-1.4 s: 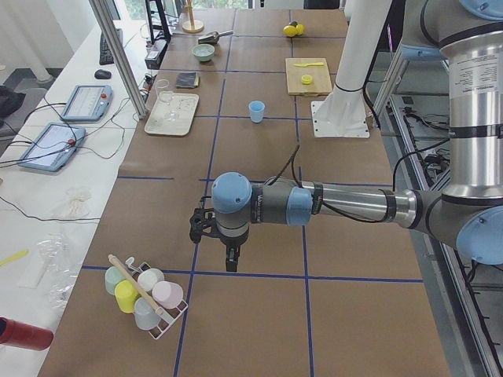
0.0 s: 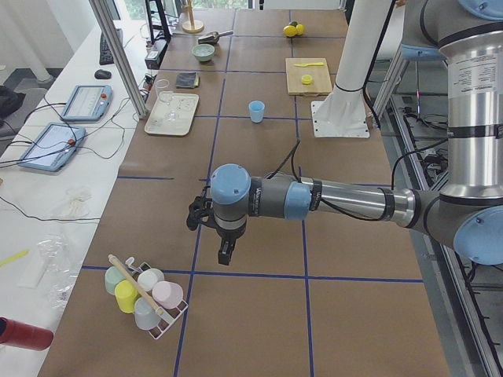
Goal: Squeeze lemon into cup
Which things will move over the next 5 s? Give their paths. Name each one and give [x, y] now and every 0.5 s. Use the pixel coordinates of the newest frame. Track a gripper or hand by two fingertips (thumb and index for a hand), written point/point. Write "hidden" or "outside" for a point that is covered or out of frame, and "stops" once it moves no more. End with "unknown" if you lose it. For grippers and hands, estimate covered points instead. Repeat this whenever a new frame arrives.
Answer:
robot's left gripper: [227, 260]/[235, 232] [227, 254]/[235, 227] [221, 248]/[229, 220] [217, 245]/[226, 218] [216, 245]/[226, 219] [216, 244]/[225, 217] [216, 243]/[225, 217] [217, 242]/[226, 215] stops
robot's right gripper: [261, 12]/[261, 6] [260, 27]/[260, 22] [265, 54]/[266, 48] [283, 79]/[286, 72] [298, 82]/[299, 73] [302, 82]/[303, 73] [303, 84]/[304, 75] [305, 86]/[306, 76] [305, 85]/[306, 77] [305, 83]/[305, 78] [306, 80]/[306, 76]

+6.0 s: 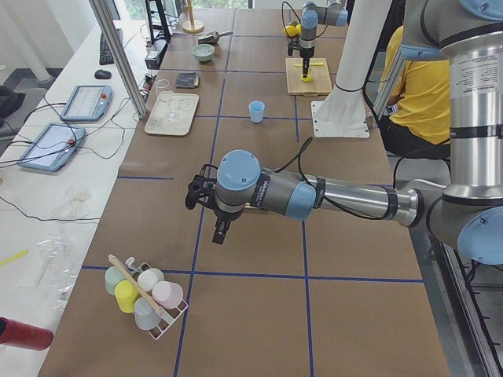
lemon slice: [307, 78] [305, 77] [301, 76] [295, 75] [283, 80] [272, 88] [261, 96] [252, 102] hidden hidden hidden
robot's left gripper: [219, 237]/[228, 210] [222, 236]/[231, 209] [223, 237]/[232, 210] [224, 238]/[233, 211] [227, 240]/[235, 213] [227, 239]/[235, 212] [227, 239]/[235, 211] [226, 240]/[234, 212] [226, 241]/[234, 213] [223, 229]/[228, 202] [219, 207]/[225, 184]
robot's right gripper: [304, 79]/[305, 75] [304, 79]/[304, 73] [302, 77]/[302, 72] [295, 78]/[296, 73] [281, 83]/[283, 78] [268, 87]/[270, 82] [256, 96]/[260, 91] [252, 106]/[257, 100] [254, 106]/[260, 99] [263, 88]/[268, 80] [264, 69]/[268, 61]

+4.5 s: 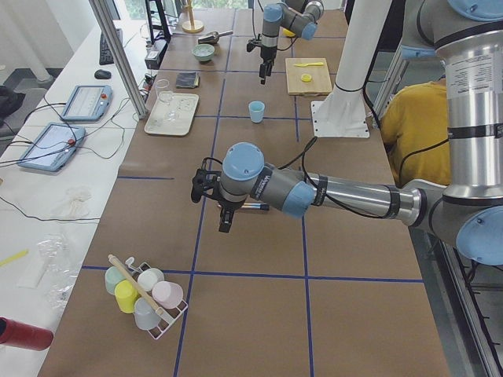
steel muddler with black tip: [244, 206] [244, 206] [244, 206] [244, 206] [244, 205] [240, 183] [237, 161] [236, 137] [237, 110] [239, 84] [242, 72]
robot's left gripper: [223, 226]/[228, 200] [218, 205]/[224, 183] [222, 202]/[224, 184] [225, 211]/[227, 195] [228, 212]/[229, 201] [228, 209]/[229, 203] [225, 176]/[226, 171] [216, 129]/[217, 124] [219, 88]/[221, 83] [221, 61]/[224, 56] [235, 69]/[237, 64]
robot's right gripper: [263, 86]/[268, 79] [264, 68]/[268, 60] [265, 59]/[268, 51] [266, 59]/[269, 50] [266, 59]/[269, 51] [266, 59]/[268, 51] [266, 59]/[269, 51] [265, 58]/[268, 50] [263, 51]/[266, 44] [261, 46]/[264, 40] [262, 43]/[266, 37]

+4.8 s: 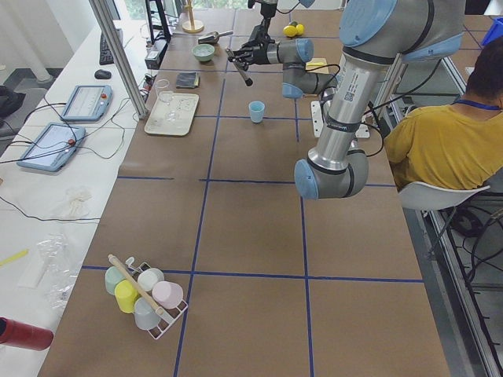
steel muddler with black tip: [240, 68] [247, 81] [252, 91] [253, 94] [254, 96] [255, 93] [256, 85] [255, 79] [244, 88] [233, 97] [225, 137]
robot's left gripper: [232, 62]/[234, 57] [241, 76]/[243, 72] [246, 82]/[248, 77] [247, 81]/[248, 76] [247, 85]/[248, 81] [247, 90]/[248, 86] [248, 81]/[250, 77] [249, 64]/[251, 60] [237, 59]/[240, 56] [221, 87]/[224, 85] [196, 123]/[201, 121]

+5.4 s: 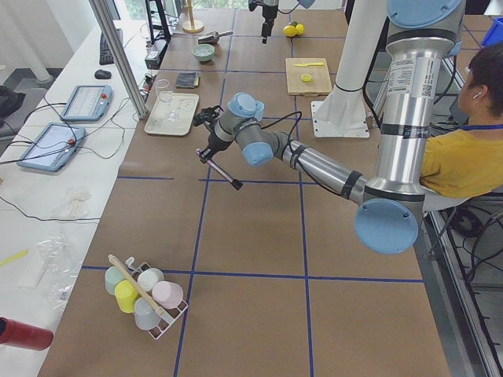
steel muddler with black tip: [219, 170] [239, 186] [241, 193] [241, 198] [244, 200] [244, 201] stops
robot's left gripper: [202, 161]/[207, 157] [221, 189]/[223, 184] [224, 200]/[225, 194] [222, 205]/[222, 199] [229, 204]/[230, 199] [230, 206]/[231, 201] [230, 208]/[231, 203] [230, 209]/[231, 203] [230, 209]/[231, 203] [229, 208]/[231, 201] [216, 198]/[219, 188]

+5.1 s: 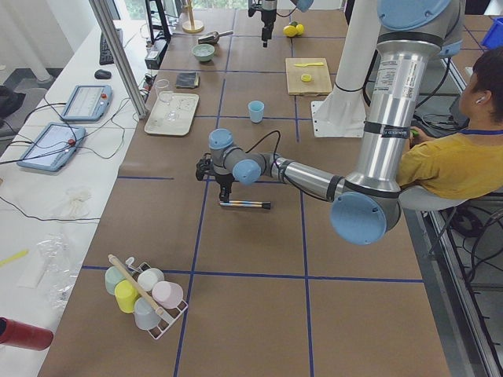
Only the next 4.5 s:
person's hand: [413, 132]/[409, 128] outside outside outside outside outside outside [406, 85]/[409, 81] outside outside
robot's left gripper: [209, 199]/[214, 187] [195, 205]/[203, 192] [181, 233]/[192, 217] [192, 276]/[206, 248] [218, 283]/[229, 254] [216, 272]/[227, 243] [223, 272]/[232, 243] stops
robot's right gripper: [261, 45]/[264, 37] [257, 35]/[259, 27] [254, 19]/[254, 12] [255, 10]/[255, 3] [257, 9]/[257, 3] [257, 9]/[257, 3] [258, 9]/[258, 3] [257, 11]/[257, 5] [256, 13]/[255, 6] [255, 17]/[254, 10]

